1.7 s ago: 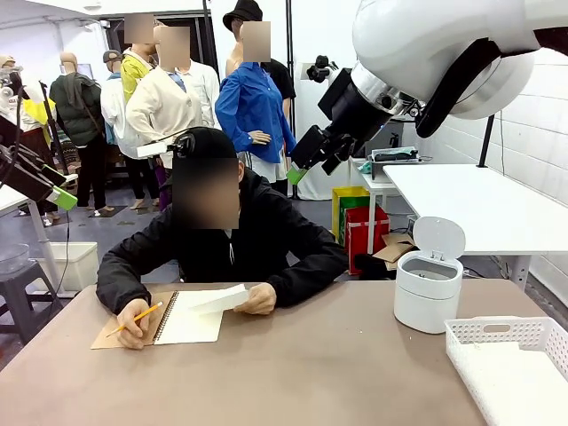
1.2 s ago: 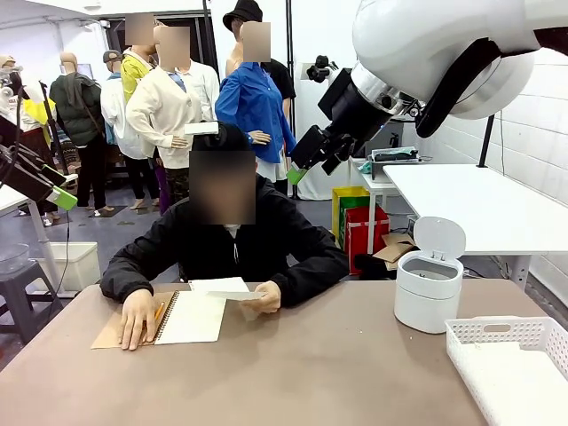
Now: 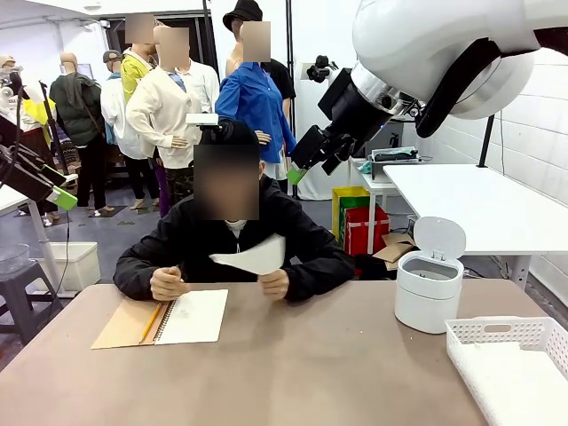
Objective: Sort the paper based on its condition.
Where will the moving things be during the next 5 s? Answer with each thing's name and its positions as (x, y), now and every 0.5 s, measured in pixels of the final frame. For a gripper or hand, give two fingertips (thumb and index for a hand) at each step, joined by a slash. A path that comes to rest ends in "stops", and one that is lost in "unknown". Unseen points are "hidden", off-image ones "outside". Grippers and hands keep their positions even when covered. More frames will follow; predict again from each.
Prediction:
white notebook sheet: (255, 258) (279, 257) (296, 256) (300, 255) (302, 253) stops
orange pencil: (151, 323) (150, 323) (150, 318) (150, 306) (150, 283) (148, 285) stops
hand on the left: (188, 288)/(180, 289) (169, 307)/(155, 314) (157, 316)/(141, 324) (155, 310)/(145, 311) (159, 283)/(158, 292) (162, 284)/(159, 295) stops
hand on the right: (259, 278)/(263, 280) (275, 272)/(274, 278) (286, 267)/(283, 277) (291, 264)/(286, 274) stops
robot's right gripper: (324, 173)/(291, 179) (324, 173)/(291, 179) (326, 181)/(292, 185) (339, 215)/(302, 206) (358, 242)/(321, 226) (355, 245)/(318, 227) (341, 261)/(311, 233) (329, 264)/(302, 232) (324, 269)/(298, 239) (314, 265)/(301, 250) (306, 259)/(306, 259)

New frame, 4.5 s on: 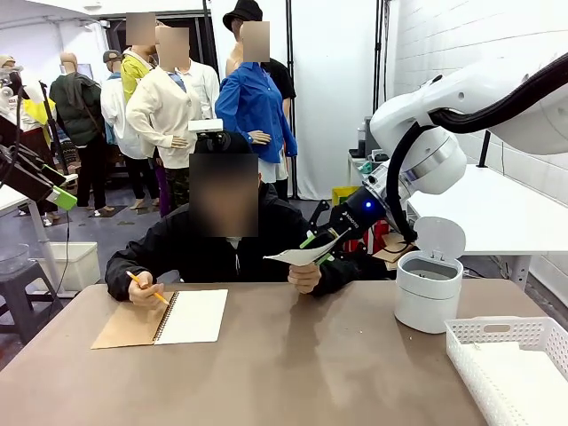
white notebook sheet: (304, 253) (304, 250) (302, 247) (314, 245) (345, 230) (399, 216) (456, 241) (496, 267) (505, 278) (513, 280) (528, 299)
orange pencil: (148, 288) (148, 288) (149, 289) (149, 290) (150, 291) (151, 292) (151, 292) (148, 288) (158, 253) (175, 218) (175, 217)
hand on the left: (162, 287)/(160, 297) (162, 287)/(160, 298) (162, 288)/(161, 299) (163, 288)/(161, 300) (164, 289)/(163, 301) (164, 289)/(163, 302) (164, 289)/(163, 302) (162, 287)/(160, 298) (171, 242)/(174, 251) (181, 215)/(185, 212) (178, 219)/(181, 211)
hand on the right: (295, 262)/(289, 272) (295, 262)/(289, 272) (295, 263)/(289, 272) (291, 275)/(286, 282) (269, 295)/(266, 302) (258, 304)/(257, 311) stops
robot's right gripper: (314, 265)/(301, 250) (306, 259)/(306, 259) (306, 255)/(305, 254) (309, 243)/(309, 242) (333, 226)/(333, 226) (392, 211)/(392, 211) (449, 228)/(449, 228) (492, 266)/(491, 266) (491, 266)/(491, 266) (498, 268)/(498, 268) (523, 289)/(523, 289)

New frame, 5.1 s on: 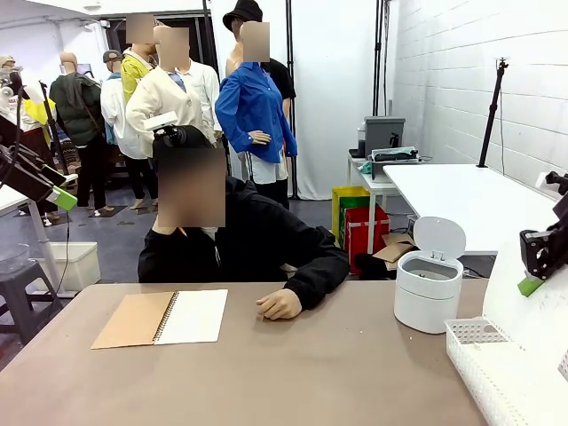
white notebook sheet: (532, 304) (529, 324) (520, 342) (515, 338) (519, 351) (525, 366) (529, 377) (530, 382) stops
orange pencil: (174, 218) (170, 222) (130, 260) (129, 310) (132, 311) (133, 306) (144, 301) (169, 298) (185, 298) (183, 299) (179, 299)
hand on the left: (177, 219)/(180, 211) (174, 222)/(177, 214) (142, 262)/(139, 273) (146, 307)/(140, 319) (138, 310)/(143, 317) (142, 309)/(146, 316) (154, 308)/(157, 315) (178, 307)/(181, 314) (194, 308)/(197, 315) (193, 309)/(195, 318) (188, 309)/(187, 319)
hand on the right: (257, 303)/(259, 313) (254, 303)/(256, 314) (231, 303)/(236, 311) (233, 300)/(239, 310) (234, 302)/(239, 311) (235, 302)/(239, 311) (232, 302)/(235, 312) (224, 304)/(222, 314) (219, 305)/(215, 315) stops
robot's right gripper: (526, 293)/(525, 293) (528, 311)/(527, 311) (514, 331)/(514, 330) (502, 328)/(502, 328) (516, 333)/(505, 329) (554, 338)/(512, 324) outside/(518, 319) outside/(521, 316) outside/(520, 313) (539, 313)/(489, 301) (441, 266)/(406, 255)

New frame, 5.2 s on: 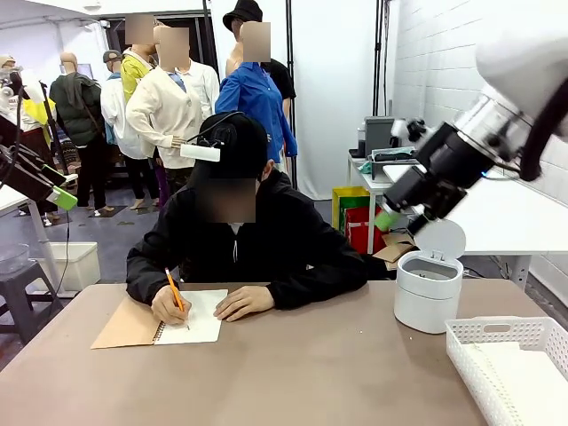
orange pencil: (177, 299) (182, 297) (187, 295) (189, 293) (185, 292) (172, 295) (139, 310) (150, 311) stops
hand on the left: (186, 310)/(185, 319) (191, 307)/(191, 317) (196, 305)/(197, 314) (197, 303)/(198, 312) (194, 303)/(193, 311) (181, 306)/(180, 314) (147, 321)/(146, 330) (154, 326)/(156, 334) (156, 327)/(160, 333) (157, 326)/(160, 332) (158, 322)/(162, 329)
hand on the right: (219, 305)/(215, 315) (219, 305)/(215, 315) (219, 305)/(215, 315) (219, 305)/(215, 315) (219, 305)/(215, 315) (219, 306)/(215, 316) (212, 313)/(212, 327) (196, 323)/(196, 344) (204, 324)/(198, 341) (203, 323)/(196, 338) (203, 320)/(197, 334)
robot's right gripper: (411, 236)/(380, 229) (375, 189)/(349, 188) (357, 174)/(331, 174) (358, 173)/(333, 173) (358, 173)/(333, 173) (357, 172)/(332, 172) (347, 166)/(322, 167) (339, 165)/(316, 171) (331, 179)/(310, 189) stops

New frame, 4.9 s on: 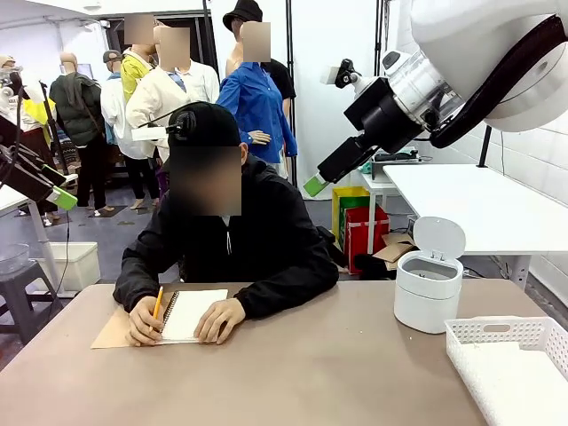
white notebook sheet: (193, 314) (193, 312) (193, 309) (197, 303) (203, 296) (210, 293) (203, 292) (237, 289) (281, 286) (299, 277) (308, 272)
orange pencil: (155, 312) (148, 312) (151, 314) (151, 314) (151, 313) (148, 305) (159, 277) (145, 279) (123, 289) (138, 296) (145, 295)
hand on the left: (160, 321)/(163, 328) (152, 325)/(154, 331) (154, 326)/(156, 333) (154, 326)/(157, 333) (154, 326)/(157, 333) (153, 321)/(154, 329) (175, 292)/(168, 300) (155, 292)/(158, 302) (122, 300)/(142, 312) (137, 303)/(157, 315) (147, 299)/(162, 315)
hand on the right: (203, 320)/(195, 336) (203, 320)/(206, 326) (203, 308)/(206, 318) (209, 301)/(211, 310) (218, 297)/(216, 303) (221, 294)/(223, 300) (227, 282)/(225, 296) (255, 281)/(251, 296) (289, 282)/(282, 296) (297, 275)/(290, 289) (299, 273)/(290, 284)
robot's right gripper: (330, 181)/(308, 191) (330, 181)/(308, 191) (330, 181)/(308, 191) (330, 181)/(308, 191) (330, 181)/(308, 191) (330, 181)/(308, 191) (330, 181)/(308, 191) (330, 181)/(308, 191) (330, 181)/(308, 191) (330, 181)/(308, 191) (339, 205)/(315, 206)

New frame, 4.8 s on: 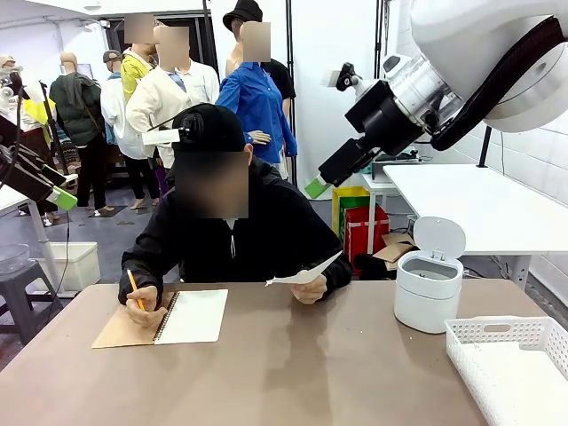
white notebook sheet: (306, 273) (310, 269) (312, 268) (314, 268) (315, 268) (317, 267) (319, 265) (320, 263) (321, 261) (326, 260) (347, 259)
orange pencil: (138, 296) (157, 293) (168, 297) (177, 300) (173, 299) (171, 299) (172, 295) stops
hand on the left: (135, 296)/(156, 316) (166, 302)/(170, 312) (177, 306)/(179, 316) (184, 309)/(184, 319) (180, 309)/(180, 318) (178, 309)/(177, 318) (179, 303)/(179, 313) stops
robot's right gripper: (332, 186)/(310, 194) (350, 228)/(322, 220) (370, 258)/(335, 237) (368, 256)/(334, 233) (361, 266)/(329, 232) (350, 274)/(317, 241) (342, 285)/(313, 255) (327, 277)/(315, 264) (321, 270)/(320, 270) (321, 268)/(321, 267) (334, 256)/(334, 256)

